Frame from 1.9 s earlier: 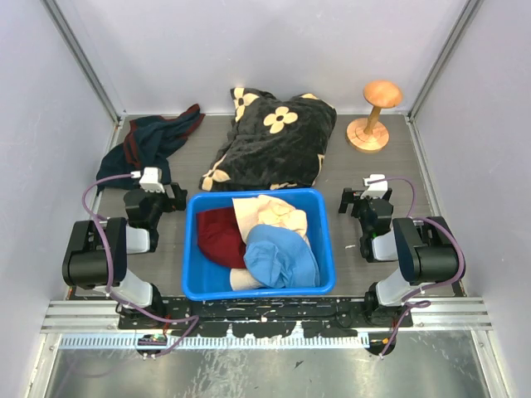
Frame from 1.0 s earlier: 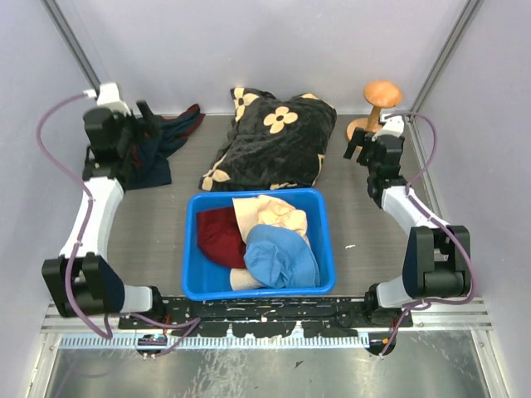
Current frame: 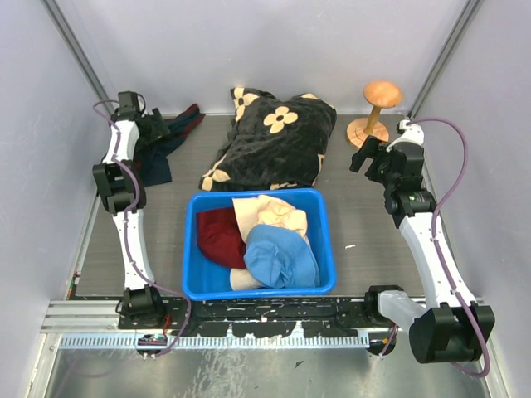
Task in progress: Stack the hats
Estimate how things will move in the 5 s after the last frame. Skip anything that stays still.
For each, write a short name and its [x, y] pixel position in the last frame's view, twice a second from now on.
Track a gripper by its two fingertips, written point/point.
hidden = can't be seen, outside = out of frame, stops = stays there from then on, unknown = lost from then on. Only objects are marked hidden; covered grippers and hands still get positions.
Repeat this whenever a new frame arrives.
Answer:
navy garment with red trim: [147, 149] [137, 182] [129, 202] [125, 206] [124, 206] [124, 206] [124, 207] [118, 209] [116, 210] [115, 210] [111, 214]
black floral cushion: [272, 143] [272, 143] [272, 143] [272, 143] [272, 143] [269, 143] [242, 139] [202, 141] [203, 143] [202, 142] [184, 141]
robot's left gripper: [151, 148]/[170, 138] [139, 186]/[157, 171] [123, 200]/[141, 182] [200, 121]/[217, 110] [255, 124]/[274, 116] [223, 113]/[247, 110] [182, 122]/[211, 121] [192, 129]/[219, 128] [240, 140]/[261, 139] [252, 131]/[270, 125] [218, 119]/[236, 109]
robot's right gripper: [355, 156]/[383, 165] [356, 147]/[385, 156] [351, 139]/[378, 148] [347, 137]/[373, 147] [334, 128]/[357, 138] [308, 133]/[328, 143] [257, 116]/[277, 122] [224, 142]/[243, 147] [345, 90]/[370, 100] [351, 117]/[378, 126] [361, 117]/[391, 126]

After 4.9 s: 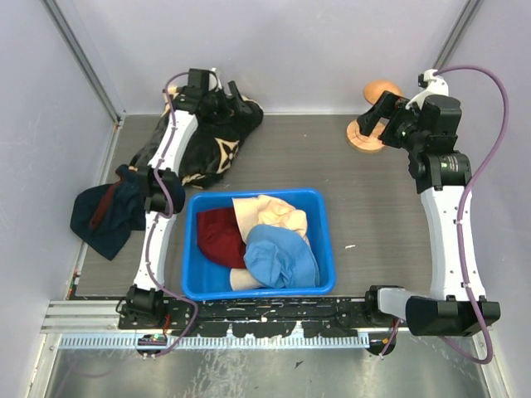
navy garment with red trim: [114, 211] [101, 225] stops
black floral cushion: [197, 141] [142, 139] [134, 139] stops
blue plastic bin: [258, 245] [258, 245] [258, 245] [258, 245] [258, 245] [258, 245] [258, 245] [258, 223] [258, 178] [252, 136] [251, 133]
light blue bucket hat: [281, 258] [281, 258] [281, 258] [281, 258] [281, 258] [281, 258] [281, 258] [280, 236] [278, 189] [270, 143] [270, 138]
dark red hat: [222, 236] [222, 236] [222, 236] [222, 236] [222, 236] [222, 236] [222, 236] [224, 215] [228, 171] [225, 130] [225, 126]
peach bucket hat: [270, 222] [270, 222] [270, 222] [270, 222] [270, 222] [270, 222] [270, 222] [271, 202] [273, 161] [267, 120] [266, 116]
beige hat: [253, 278] [253, 278] [253, 278] [253, 278] [253, 278] [253, 278] [253, 278] [253, 254] [253, 205] [249, 157] [249, 153]
robot's left gripper: [230, 121]/[248, 112] [168, 118]/[185, 106] [164, 118]/[184, 107] [170, 189]/[192, 178] [174, 240]/[183, 235] [174, 246]/[184, 242] [177, 247]/[192, 240] [187, 237]/[192, 236] [197, 172]/[201, 171] [187, 125]/[201, 120] [185, 127]/[191, 124]
robot's right gripper: [360, 118]/[389, 127] [362, 119]/[392, 128] [359, 143]/[388, 152] [340, 203]/[367, 210] [327, 228]/[350, 231] [317, 231]/[329, 232] [322, 230]/[327, 230] [319, 223]/[325, 223] [315, 169]/[321, 171] [297, 120]/[312, 124] [310, 111]/[324, 115]

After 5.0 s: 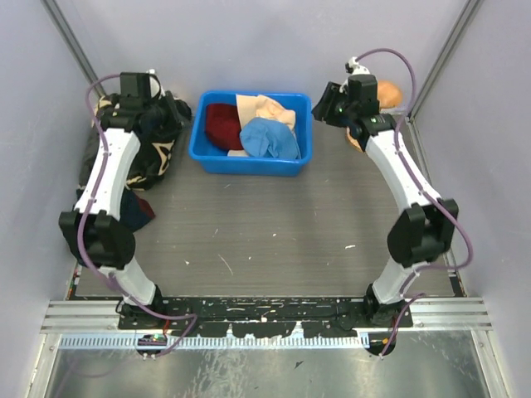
blue plastic bin: [251, 133] [251, 133] [254, 127] [256, 122] stops
light blue bucket hat: [270, 138] [270, 138] [270, 132] [272, 126] [274, 128] stops
beige hat: [249, 153] [249, 153] [250, 146] [254, 141] [257, 143] stops
robot's left gripper: [186, 128]/[191, 125] [205, 190]/[207, 190] [215, 169]/[216, 169] [218, 159]/[219, 159] [199, 143]/[213, 135] [195, 91]/[213, 86] [209, 131]/[224, 121] [208, 134]/[223, 123] [207, 139]/[224, 128] stops
robot's right gripper: [311, 112]/[323, 115] [289, 179]/[292, 179] [284, 172]/[285, 172] [281, 157]/[282, 157] [299, 146]/[307, 147] [359, 119]/[376, 130] [391, 105]/[406, 120] [402, 88]/[409, 106] [398, 89]/[398, 105] [379, 105]/[378, 119] [370, 104]/[368, 118]

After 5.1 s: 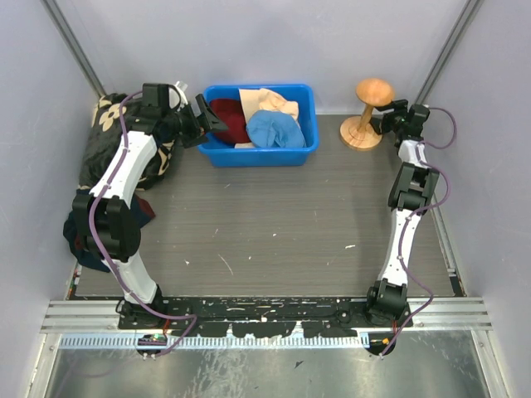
wooden hat stand: [367, 114] [356, 118] [339, 132] [325, 165] [316, 192] [314, 197] [314, 197] [314, 197] [313, 195] [309, 192] [309, 191]
robot's left gripper: [210, 140]/[227, 128] [210, 140]/[227, 129] [210, 145]/[227, 134] [209, 151]/[226, 140] [205, 168]/[223, 157] [218, 188]/[237, 180] [246, 214]/[253, 211] [259, 217]/[265, 213] [261, 213]/[267, 210] [231, 175]/[241, 168] [235, 133]/[250, 125]
robot's right gripper: [368, 103]/[366, 118] [353, 105]/[351, 119] [329, 118]/[330, 132] [318, 152]/[323, 167] [303, 180]/[310, 195] [333, 158]/[344, 174] [338, 217]/[345, 225] [331, 232]/[337, 240] [325, 232]/[328, 237] [320, 222]/[325, 230] [328, 201]/[339, 213]

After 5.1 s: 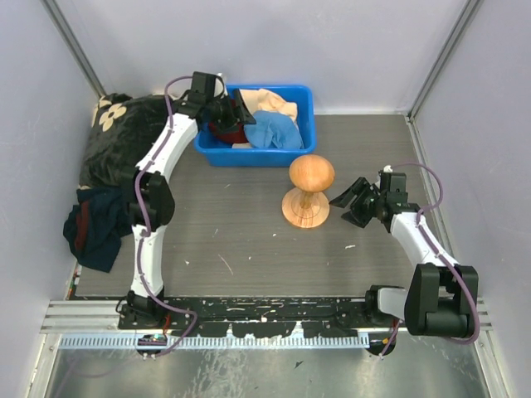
light blue bucket hat: [273, 131] [273, 131] [273, 131] [273, 129] [259, 109] [283, 83] [295, 93] [297, 92] [299, 97] [294, 111] [288, 133]
robot's left gripper: [240, 130]/[256, 123] [239, 129]/[258, 124] [243, 131]/[262, 126] [256, 123]/[256, 123] [246, 86]/[246, 86] [264, 53]/[264, 53] [276, 62]/[276, 62] [279, 58]/[279, 58] [281, 64]/[281, 64] [230, 98]/[236, 79] [212, 141]/[222, 125]
robot's right gripper: [331, 203]/[342, 215] [340, 201]/[350, 214] [340, 202]/[350, 216] [342, 201]/[353, 214] [352, 175]/[365, 188] [353, 161]/[366, 173] [335, 125]/[347, 123] [325, 121]/[335, 118] [315, 122]/[315, 122] [319, 75]/[319, 75] [287, 94]/[287, 94]

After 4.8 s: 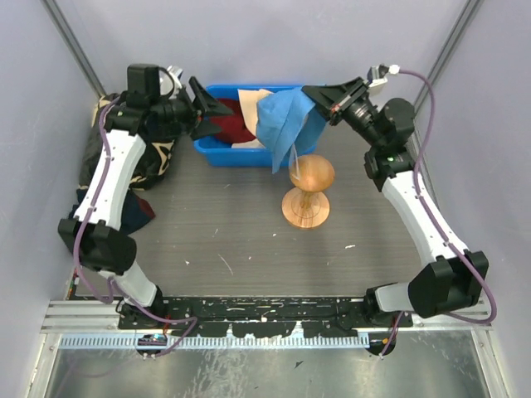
light blue bucket hat: [290, 124] [285, 143] [302, 164] [316, 182] [314, 187] [311, 189] [307, 189] stops
robot's left gripper: [222, 129]/[232, 113] [211, 139]/[220, 123] [213, 137]/[222, 122] [221, 139]/[229, 125] [223, 141]/[232, 128] [225, 143]/[233, 130] [225, 143]/[233, 131] [223, 142]/[233, 129] [218, 130]/[229, 120] [218, 134]/[228, 122] [228, 123]/[235, 110]
robot's right gripper: [303, 88]/[303, 88] [291, 107]/[291, 107] [329, 144]/[329, 144] [336, 180]/[336, 180] [339, 197]/[339, 206] [338, 197]/[340, 205] [339, 196]/[341, 204] [344, 183]/[353, 199] [356, 180]/[371, 196] [365, 157]/[380, 173] [366, 157]/[381, 173]

